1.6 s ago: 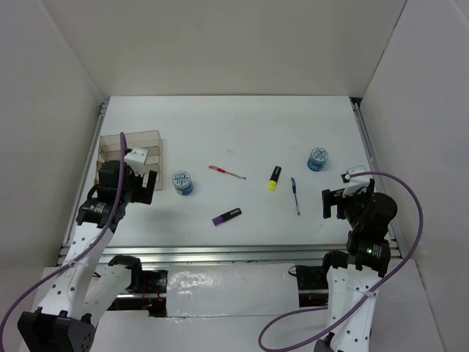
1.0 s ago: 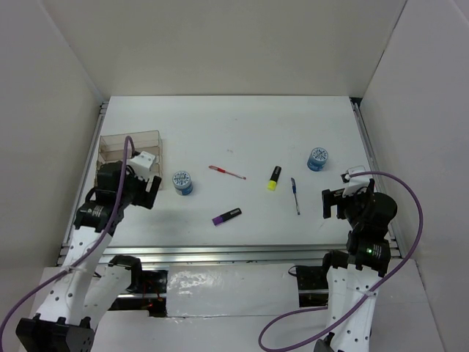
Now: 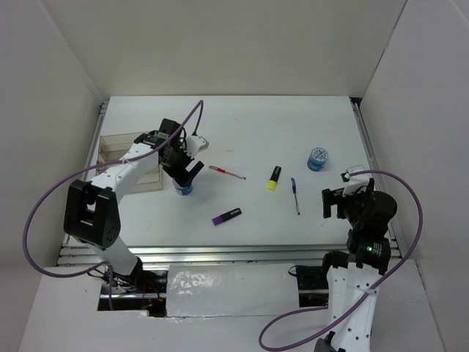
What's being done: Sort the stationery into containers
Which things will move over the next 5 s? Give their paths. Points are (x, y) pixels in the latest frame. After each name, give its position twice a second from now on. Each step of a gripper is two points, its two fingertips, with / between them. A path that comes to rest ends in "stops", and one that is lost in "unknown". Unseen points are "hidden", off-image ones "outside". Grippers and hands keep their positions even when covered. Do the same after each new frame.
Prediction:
blue jar with patterned lid: (182, 183) (183, 182) (175, 166) (140, 119) (110, 135) (112, 139) (113, 142) (116, 146) (116, 146) hidden hidden
robot's left gripper: (174, 170)/(189, 185) (178, 175)/(189, 187) (181, 154)/(193, 165) (125, 116)/(142, 120) (102, 131)/(119, 132) (103, 136)/(121, 137) (105, 139)/(122, 140) (104, 131)/(125, 133) (139, 111)/(163, 123) (144, 154)/(166, 164) (140, 160)/(163, 168)
robot's right gripper: (323, 196)/(352, 189) (324, 196)/(352, 189) (324, 196)/(352, 190) (324, 196)/(352, 189) (324, 196)/(352, 190) (324, 196)/(352, 190) (324, 196)/(352, 190) (324, 196)/(352, 190) (332, 178)/(358, 177) (315, 152)/(338, 152) (308, 153)/(330, 152)

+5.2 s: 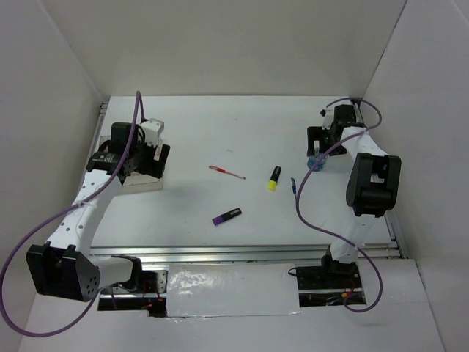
blue jar with patterned lid: (317, 159) (305, 160) (243, 172) (208, 183) (205, 191) (204, 195) (204, 195) (205, 193) stops
robot's left gripper: (140, 160)/(163, 168) (139, 161)/(162, 169) (126, 157)/(149, 159) (119, 160)/(142, 160) (117, 155)/(140, 156) (153, 150)/(172, 157) (196, 178)/(210, 192) (201, 181)/(214, 196) (199, 180)/(213, 195) (200, 172)/(216, 188) (198, 176)/(213, 190)
robot's right gripper: (308, 155)/(329, 154) (303, 157)/(319, 154) (224, 157)/(235, 143) (198, 203)/(204, 187) (194, 200)/(203, 179) (280, 161)/(304, 149) (310, 188)/(336, 184) stops

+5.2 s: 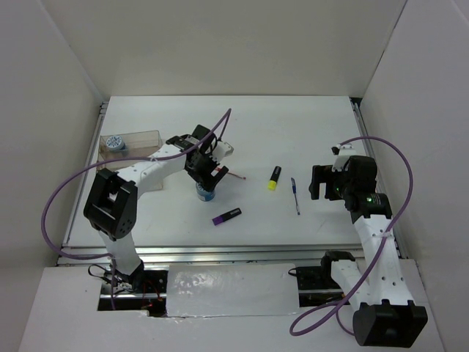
blue jar with patterned lid: (205, 190) (205, 190) (202, 185) (188, 165) (149, 138) (142, 134) (145, 137) (151, 142) stops
robot's left gripper: (198, 176)/(212, 190) (200, 179)/(214, 191) (201, 181)/(212, 192) (184, 162)/(198, 170) (130, 120)/(148, 124) (133, 127)/(149, 130) (137, 132)/(152, 135) (144, 138)/(159, 142) (142, 127)/(161, 133) (209, 180)/(214, 186) (221, 210)/(227, 217)

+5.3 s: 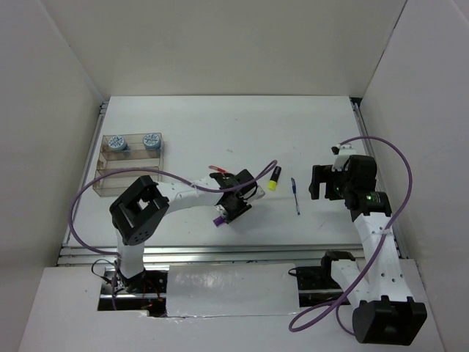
purple highlighter: (227, 216) (215, 201) hidden (130, 157) (134, 159) (137, 163) stops
yellow highlighter: (274, 178) (274, 178) (274, 178) (274, 178) (274, 178) (274, 178) (274, 178) (274, 178) (263, 175) (242, 168) (171, 140)
robot's left gripper: (223, 213)/(229, 221) (210, 194)/(214, 199) (149, 155)/(151, 163) (128, 148)/(128, 155) (131, 148)/(133, 157) (135, 128)/(139, 137) (221, 130)/(233, 138) (270, 167)/(283, 175) (265, 175)/(278, 181) (246, 177)/(252, 181) (154, 126)/(159, 133)
robot's right gripper: (310, 188)/(336, 186) (310, 188)/(336, 186) (310, 188)/(335, 186) (309, 189)/(335, 187) (309, 189)/(334, 187) (310, 189)/(335, 187) (315, 187)/(341, 186) (322, 185)/(348, 188) (322, 186)/(347, 188) (321, 186)/(346, 188) (315, 187)/(340, 189)

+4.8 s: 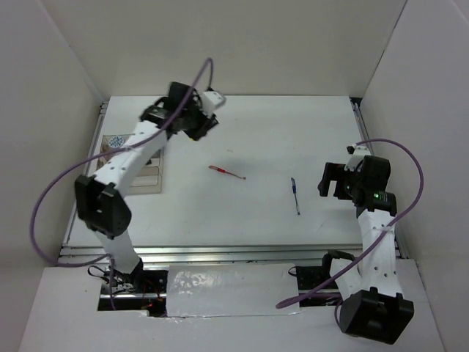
yellow highlighter: (196, 131) (127, 154) (130, 156) (133, 162) (132, 172) stops
blue pen: (295, 196) (295, 196) (295, 196) (295, 196) (295, 196) (295, 196) (294, 195) (274, 192) (215, 188) (215, 196) (215, 196)
robot's left gripper: (201, 129)/(207, 134) (127, 152)/(130, 158) (130, 152)/(131, 159) (132, 151)/(134, 161) (167, 129)/(168, 143) (186, 133)/(191, 145) (157, 113)/(169, 124) (135, 114)/(148, 123) (113, 126)/(132, 134) (116, 131)/(132, 139) (176, 126)/(184, 140)
robot's right gripper: (319, 186)/(344, 188) (309, 188)/(333, 188) (301, 193)/(324, 191) (299, 193)/(322, 191) (299, 195)/(320, 193) (293, 198)/(308, 195) (292, 192)/(297, 191) (282, 191)/(282, 191) (210, 185)/(210, 185) (210, 204)/(213, 192) (251, 172)/(262, 160)

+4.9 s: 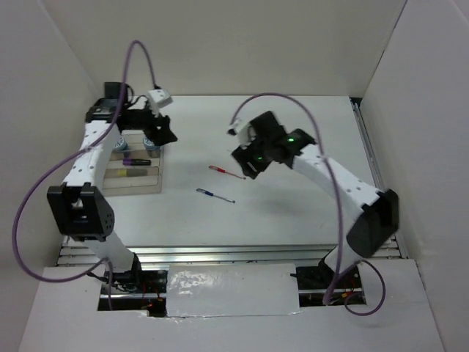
red pen: (227, 172) (227, 172) (227, 172) (218, 179) (159, 167) (127, 176) (135, 187) (135, 188) hidden hidden (135, 188)
blue pen: (215, 196) (215, 196) (215, 196) (215, 196) (215, 196) (215, 196) (215, 196) (215, 196) (215, 196) (215, 194) (169, 158)
robot's left gripper: (169, 126)/(178, 139) (220, 160)/(221, 171) (228, 168)/(227, 177) (223, 178)/(223, 179) (160, 144)/(161, 146) (131, 175)/(131, 177) (131, 163)/(131, 172) (216, 172)/(213, 184) (225, 195)/(223, 204) (223, 196)/(223, 197) (189, 158)/(189, 159)
robot's right gripper: (244, 174)/(254, 162) (293, 190)/(306, 185) (298, 191)/(310, 186) (300, 191)/(312, 187) (290, 194)/(301, 189) (288, 194)/(300, 189) (288, 195)/(300, 189) (289, 194)/(302, 189) (293, 192)/(305, 188) (296, 191)/(309, 187) (296, 191)/(309, 187)

